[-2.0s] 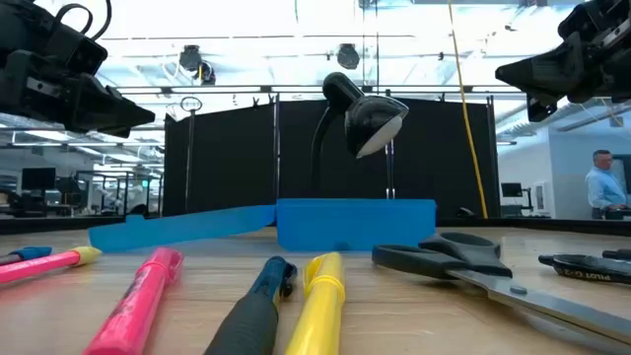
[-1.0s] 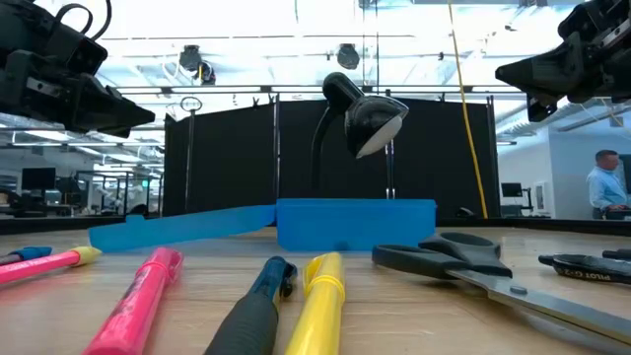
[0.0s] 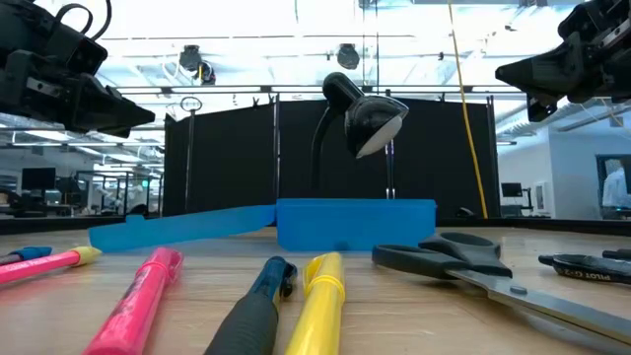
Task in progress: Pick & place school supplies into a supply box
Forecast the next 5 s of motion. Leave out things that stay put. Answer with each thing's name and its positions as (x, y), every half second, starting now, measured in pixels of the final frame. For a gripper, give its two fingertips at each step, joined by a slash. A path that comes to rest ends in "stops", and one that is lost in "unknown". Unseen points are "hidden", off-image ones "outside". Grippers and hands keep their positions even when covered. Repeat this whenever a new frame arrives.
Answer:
robot's left gripper: (155, 117)/(154, 116) (155, 117)/(153, 116) (155, 117)/(154, 116) (155, 117)/(154, 116) (156, 116)/(154, 115) (162, 88)/(160, 86) (180, 43)/(180, 42) (72, 90)/(73, 89) outside/(16, 215) outside/(65, 221) (30, 215)/(80, 218)
robot's right gripper: (501, 84)/(501, 84) (501, 84)/(501, 84) (501, 84)/(501, 84) (501, 84)/(501, 84) (501, 84)/(501, 84) (501, 84)/(501, 84) (501, 82)/(501, 82) (501, 81)/(501, 81) (501, 55)/(501, 55) stops

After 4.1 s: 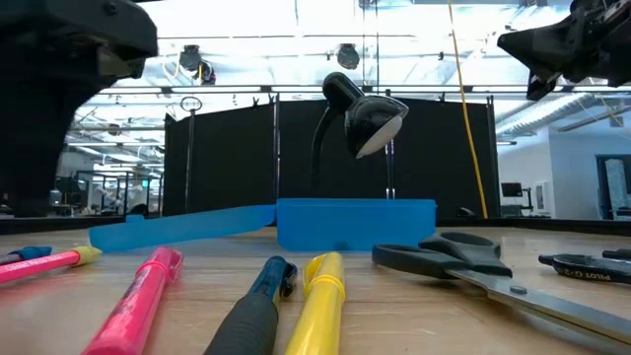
red pencil with blue eraser cap: (16, 256) (16, 256) (16, 256) (15, 257) (12, 259) (9, 262) (7, 263) (48, 145) (184, 81) (306, 108) (313, 162)
pink pencil with yellow eraser cap: (39, 265) (39, 265) (39, 265) (44, 270) (68, 291) (87, 309) (87, 309) (99, 308) stops
pink highlighter: (137, 306) (137, 306) (137, 306) (140, 306) (157, 305) (171, 305) (171, 305) (158, 305) (152, 306) stops
robot's left gripper: outside/(23, 217) (11, 216)/(75, 222) (29, 215)/(79, 218) (11, 243)/(64, 247) outside/(31, 286) (14, 315)/(45, 325) (40, 307)/(45, 309) (96, 172)/(99, 171) (270, 62)/(274, 58) (329, 142)/(332, 140) (328, 173)/(331, 171)

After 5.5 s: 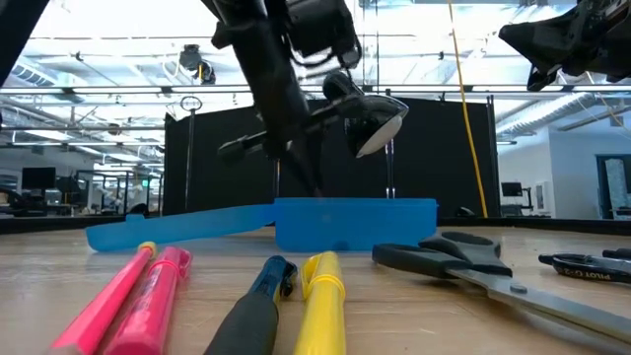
blue supply box with lid: (273, 225) (272, 225) (272, 225) (270, 224) (263, 220) (260, 222) stops
robot's left gripper: (318, 191)/(322, 189) (311, 210)/(315, 208) (311, 214)/(315, 213) (310, 214)/(313, 213) (308, 231)/(312, 230) (303, 226)/(323, 221) (312, 168)/(327, 162) (335, 197)/(335, 197) (330, 219)/(330, 219) (327, 209)/(327, 209) (325, 228)/(325, 228)

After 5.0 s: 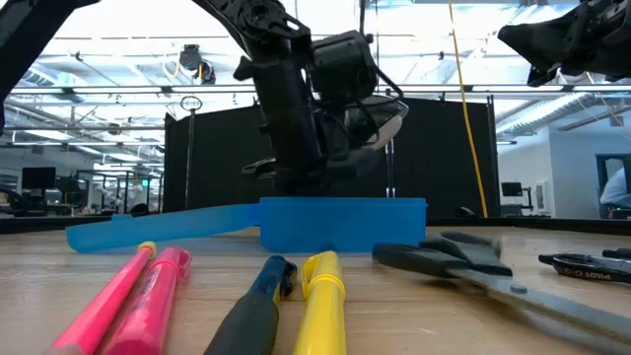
robot's left gripper: (325, 228)/(325, 228) (308, 226)/(308, 226) (321, 211)/(321, 211) (267, 79)/(267, 79) (184, 15)/(184, 15) (106, 183)/(106, 183) (64, 230)/(64, 230) (104, 210)/(104, 210) (112, 220)/(112, 220) (66, 248)/(66, 248) (79, 241)/(79, 241)
robot's right gripper: (502, 43)/(502, 43) (502, 43)/(502, 43) (502, 43)/(502, 43) (502, 45)/(502, 45) (502, 46)/(502, 46) (500, 66)/(500, 66) stops

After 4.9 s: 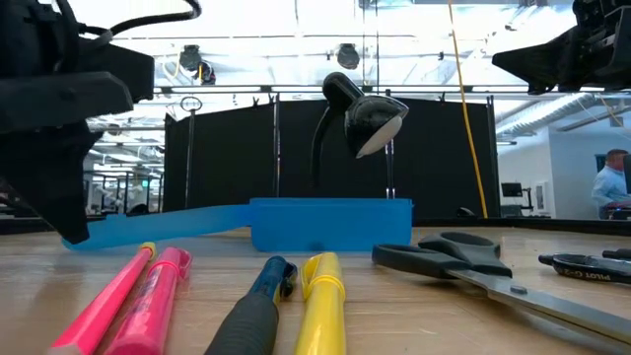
robot's left gripper: (77, 242)/(77, 242) (84, 218)/(84, 218) (132, 149)/(132, 149) (196, 115)/(197, 114) outside outside (201, 35)/(201, 35) (220, 88)/(212, 87) (207, 7)/(206, 7) (181, 40)/(180, 40) (199, 87)/(199, 86)
robot's right gripper: (497, 69)/(497, 69) (497, 69)/(497, 69) (497, 69)/(497, 69) (497, 69)/(497, 69) (498, 70)/(498, 70) (497, 59)/(497, 59) (486, 69)/(486, 69) (485, 69)/(485, 69) (481, 67)/(481, 67) (473, 42)/(473, 42) outside

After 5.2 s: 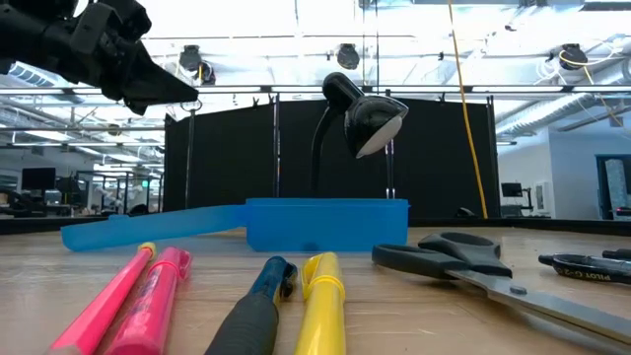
black pen: (621, 254) (621, 254) (621, 254) (621, 254) (621, 254) (621, 254) (621, 254) (615, 254) (608, 255) (600, 256) (598, 249)
robot's left gripper: (200, 93)/(199, 92) (192, 119)/(191, 118) (195, 114)/(195, 114) (198, 120)/(197, 120) (197, 119)/(196, 119) (197, 118)/(196, 118) (197, 118)/(197, 118) (197, 119)/(197, 118) (195, 120)/(193, 120) (194, 122)/(193, 122) (190, 125)/(188, 125)

